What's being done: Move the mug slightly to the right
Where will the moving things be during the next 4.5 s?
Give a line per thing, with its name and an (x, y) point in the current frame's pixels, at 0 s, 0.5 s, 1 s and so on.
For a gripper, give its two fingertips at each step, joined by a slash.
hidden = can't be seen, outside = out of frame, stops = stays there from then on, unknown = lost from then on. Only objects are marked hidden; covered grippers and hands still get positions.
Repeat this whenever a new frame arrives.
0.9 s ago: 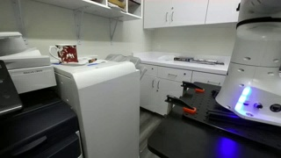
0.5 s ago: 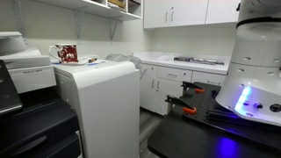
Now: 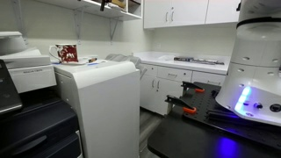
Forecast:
red and white patterned mug: (65, 53) (65, 53) (65, 53) (65, 53) (65, 52) (72, 49) (77, 48) (79, 50) stops
gripper: (100, 11)/(80, 1) (92, 32)/(74, 28) (87, 43)/(69, 41) (82, 49)/(71, 48) (76, 49)/(74, 48) (81, 45)/(79, 45) (88, 44)/(86, 44) (88, 48)/(87, 48) (90, 45)/(82, 43) (91, 31)/(75, 26)

